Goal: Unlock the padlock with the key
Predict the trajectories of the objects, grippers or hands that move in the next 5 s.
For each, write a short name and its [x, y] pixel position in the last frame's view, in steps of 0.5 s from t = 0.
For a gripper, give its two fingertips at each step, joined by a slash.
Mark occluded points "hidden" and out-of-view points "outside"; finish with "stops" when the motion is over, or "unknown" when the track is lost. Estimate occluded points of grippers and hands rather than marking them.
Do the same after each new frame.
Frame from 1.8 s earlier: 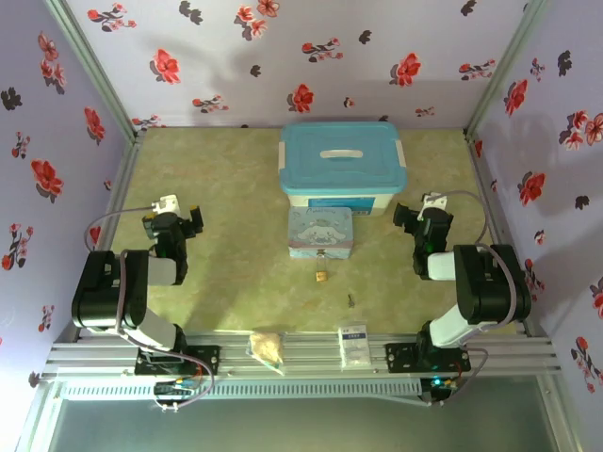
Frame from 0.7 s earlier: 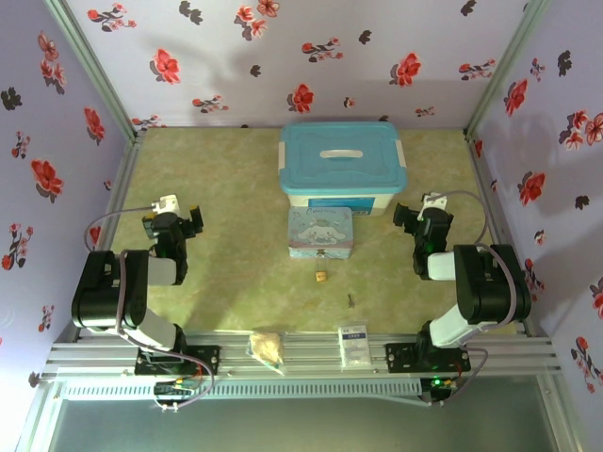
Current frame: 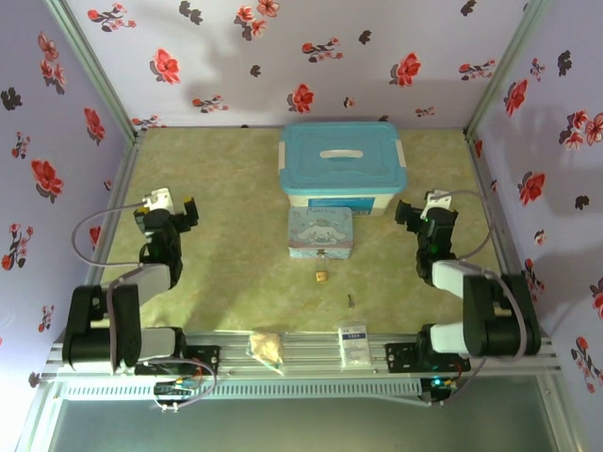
small metal key: [351, 300] [351, 300] [351, 300] hidden hidden hidden hidden hidden hidden hidden [308, 271]
robot's left gripper: [150, 207]/[184, 199] [165, 203]/[193, 190] [236, 228]/[260, 221] [273, 250]/[295, 247] [274, 249]/[298, 247] [274, 249]/[299, 247] [280, 250]/[304, 249] [296, 259]/[315, 260] [309, 266]/[322, 264] [313, 271]/[319, 270] [315, 270]/[315, 270]
robot's right gripper: [408, 201]/[440, 208] [405, 200]/[433, 212] [365, 251]/[391, 257] [347, 293]/[365, 292] [348, 305]/[360, 303] [352, 304]/[357, 303] [350, 301]/[350, 301] [346, 296]/[346, 296] [328, 288]/[328, 288] [317, 284]/[318, 284] [307, 285]/[321, 275]

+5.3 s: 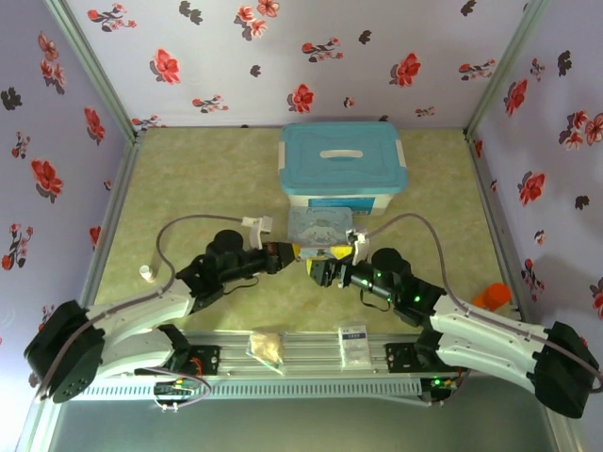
small metal key: [300, 259] [296, 250] [298, 247] [300, 246] [308, 246] [343, 251] [352, 257] [355, 267] [344, 277] [333, 282] [330, 281]
robot's left gripper: [300, 249]/[300, 249] [297, 239]/[297, 239] [300, 235]/[300, 235] [302, 234]/[302, 234] [288, 230]/[298, 231] [308, 269]/[326, 270] [314, 273]/[330, 273] [323, 273]/[329, 272] [324, 272]/[328, 272] [327, 269]/[329, 269] [327, 267]/[328, 266]
robot's right gripper: [309, 260]/[330, 250] [298, 257]/[304, 249] [299, 250]/[302, 245] [300, 246]/[300, 246] [311, 246]/[311, 245] [351, 256]/[351, 256] [356, 261]/[356, 261] [360, 270]/[360, 270] [347, 281]/[347, 281] [335, 288]/[335, 288] [333, 284]/[333, 285]

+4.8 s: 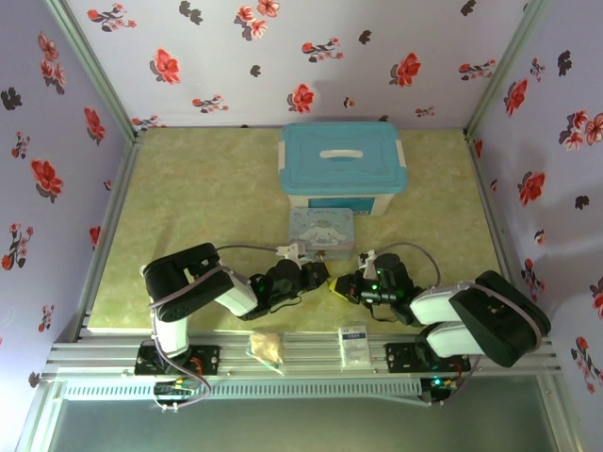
small metal key: [330, 282] [331, 281] [331, 277] [333, 272] [337, 267] [344, 266] [348, 269] [341, 266] [333, 259] [326, 256] [321, 252]
robot's left gripper: [327, 269]/[329, 268] [327, 266]/[329, 265] [327, 263]/[329, 262] [327, 259]/[329, 258] [329, 258]/[330, 256] [328, 258]/[330, 256] [322, 266]/[325, 262] [302, 256]/[311, 250] [318, 258]/[327, 251] [323, 252]/[327, 247] [320, 250]/[320, 250]
robot's right gripper: [332, 286]/[332, 286] [333, 284]/[333, 284] [335, 278]/[335, 278] [337, 272]/[337, 273] [341, 262]/[341, 262] [351, 264]/[351, 264] [354, 269]/[354, 269] [347, 266]/[347, 267] [341, 251]/[341, 251] [331, 255]/[331, 255] [327, 256]/[327, 256]

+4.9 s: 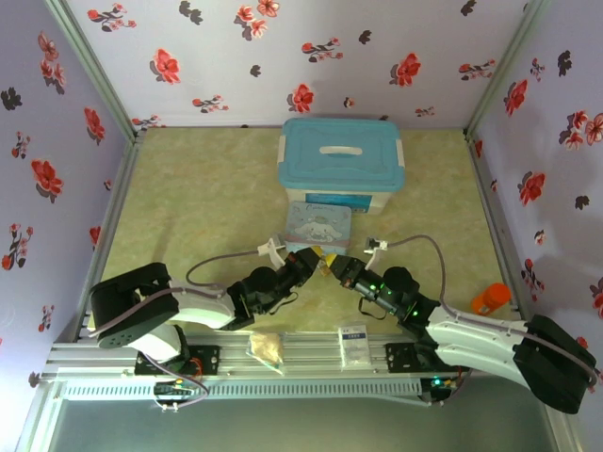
small metal key: [322, 255] [318, 237] [318, 255] [320, 256] [322, 257] [322, 258] [322, 258] [320, 259] [319, 259] [318, 258] [315, 252]
robot's left gripper: [321, 250]/[321, 249] [315, 228]/[315, 228] [316, 253]/[316, 253] [322, 257]/[322, 257] [322, 256]/[322, 256] [323, 257]/[323, 257] [323, 257]/[323, 257] [321, 259]/[321, 259] [321, 258]/[321, 258] [321, 258]/[321, 258] [316, 246]/[316, 246]
robot's right gripper: [328, 256]/[328, 256] [338, 243]/[350, 242] [321, 260]/[328, 247] [311, 267]/[314, 255] [313, 279]/[318, 260] [313, 270]/[317, 256] [311, 270]/[317, 252] [310, 268]/[314, 253] [310, 267]/[312, 259] [310, 265]/[312, 257] [313, 265]/[318, 247]

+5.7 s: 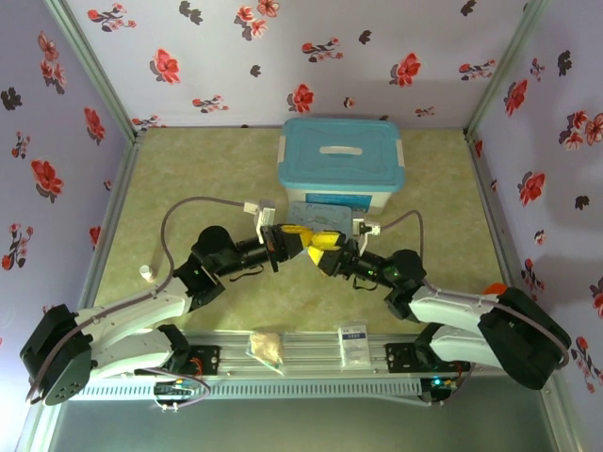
small metal key: [310, 244] [309, 244] [307, 242] [311, 241] [336, 242] [348, 252] [350, 257] [350, 267] [346, 279] [338, 275] [333, 271]
robot's left gripper: [312, 232]/[312, 232] [312, 233]/[312, 233] [312, 231]/[312, 231] [285, 219]/[300, 228] [290, 257]/[313, 259] [311, 267]/[334, 269] [320, 268]/[331, 268] [325, 268]/[328, 267] [322, 267]/[324, 267] [326, 261]/[328, 260] [327, 259]/[329, 258]
robot's right gripper: [310, 247]/[312, 238] [309, 242]/[309, 238] [309, 241]/[309, 240] [311, 239]/[311, 239] [344, 245]/[345, 245] [355, 255]/[355, 255] [356, 258]/[356, 258] [354, 273]/[354, 273] [352, 282]/[353, 282] [341, 275]/[341, 275] [337, 272]/[337, 272]

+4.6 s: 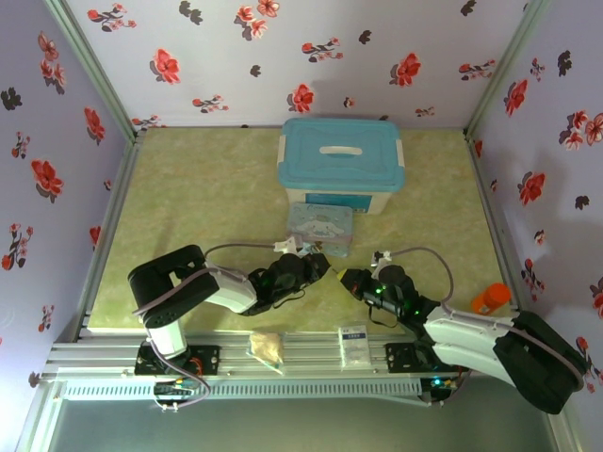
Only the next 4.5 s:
robot's right gripper: [341, 274]/[341, 274] [336, 272]/[336, 272] [335, 270]/[335, 270] [339, 261]/[339, 261] [343, 265]/[343, 266] [341, 269]/[341, 269] [337, 264]/[337, 265] [339, 266]/[339, 266] stops

